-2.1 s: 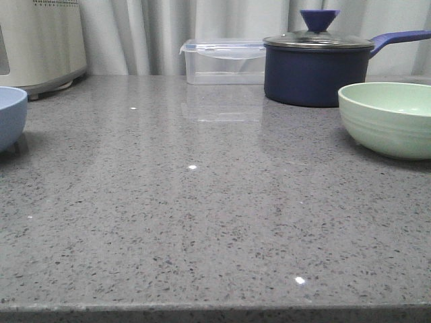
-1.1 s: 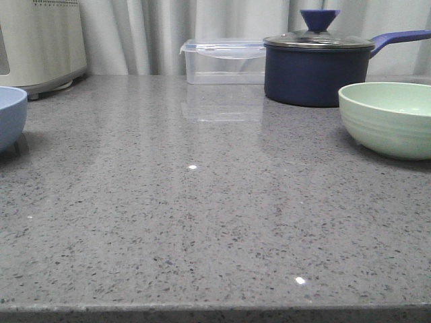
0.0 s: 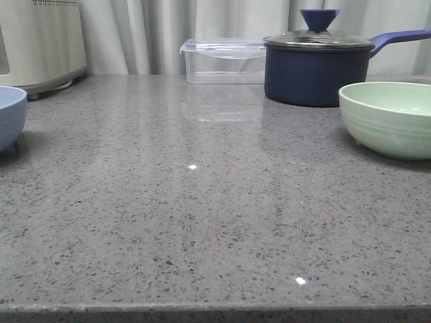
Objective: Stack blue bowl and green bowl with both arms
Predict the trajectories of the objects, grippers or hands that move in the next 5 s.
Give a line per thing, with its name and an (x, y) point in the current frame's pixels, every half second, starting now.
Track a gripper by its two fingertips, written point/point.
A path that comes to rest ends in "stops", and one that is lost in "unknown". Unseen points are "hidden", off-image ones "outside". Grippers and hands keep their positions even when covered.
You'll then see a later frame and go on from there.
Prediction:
green bowl: (395, 120) (395, 120) (395, 120) (395, 120) (395, 120) (393, 118) (357, 102) (264, 87) (202, 110) (199, 122) (197, 122)
robot's right gripper: outside outside outside outside outside outside outside (306, 73)/(309, 73) (255, 100)/(257, 100) (250, 104)/(261, 105) (245, 104)/(266, 105)

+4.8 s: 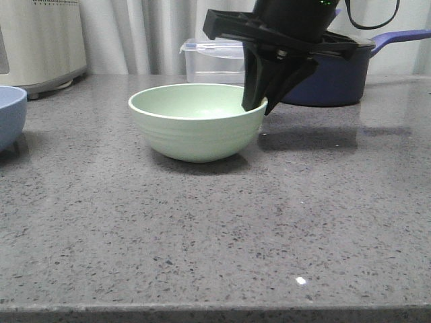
blue bowl: (8, 118) (8, 118) (8, 118) (8, 118) (8, 118) (8, 118) (8, 118) (8, 118) (11, 108) (18, 86) (70, 33)
robot's right gripper: (249, 104)/(261, 105) (243, 96)/(268, 98) (276, 44)/(297, 48) (288, 107)/(288, 107) (273, 128)/(273, 128) (269, 124)/(269, 124) stops

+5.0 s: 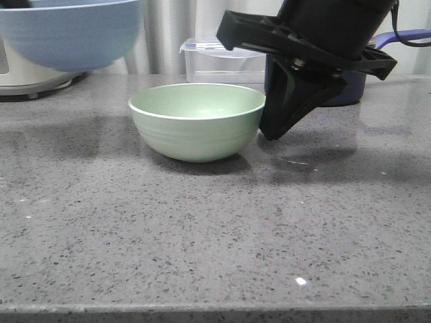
blue bowl: (70, 33) (170, 50) (195, 81) (197, 86) (196, 97) (195, 103) stops
robot's left gripper: outside outside (163, 32)/(165, 31) (162, 31)/(168, 29) (153, 26)/(181, 18) outside outside outside outside outside outside
robot's right gripper: (269, 125)/(269, 125) (269, 125)/(269, 125) (270, 126)/(270, 126) (270, 126)/(270, 126) (270, 126)/(270, 126) (288, 88)/(288, 88) (411, 78)/(411, 78) outside outside outside outside

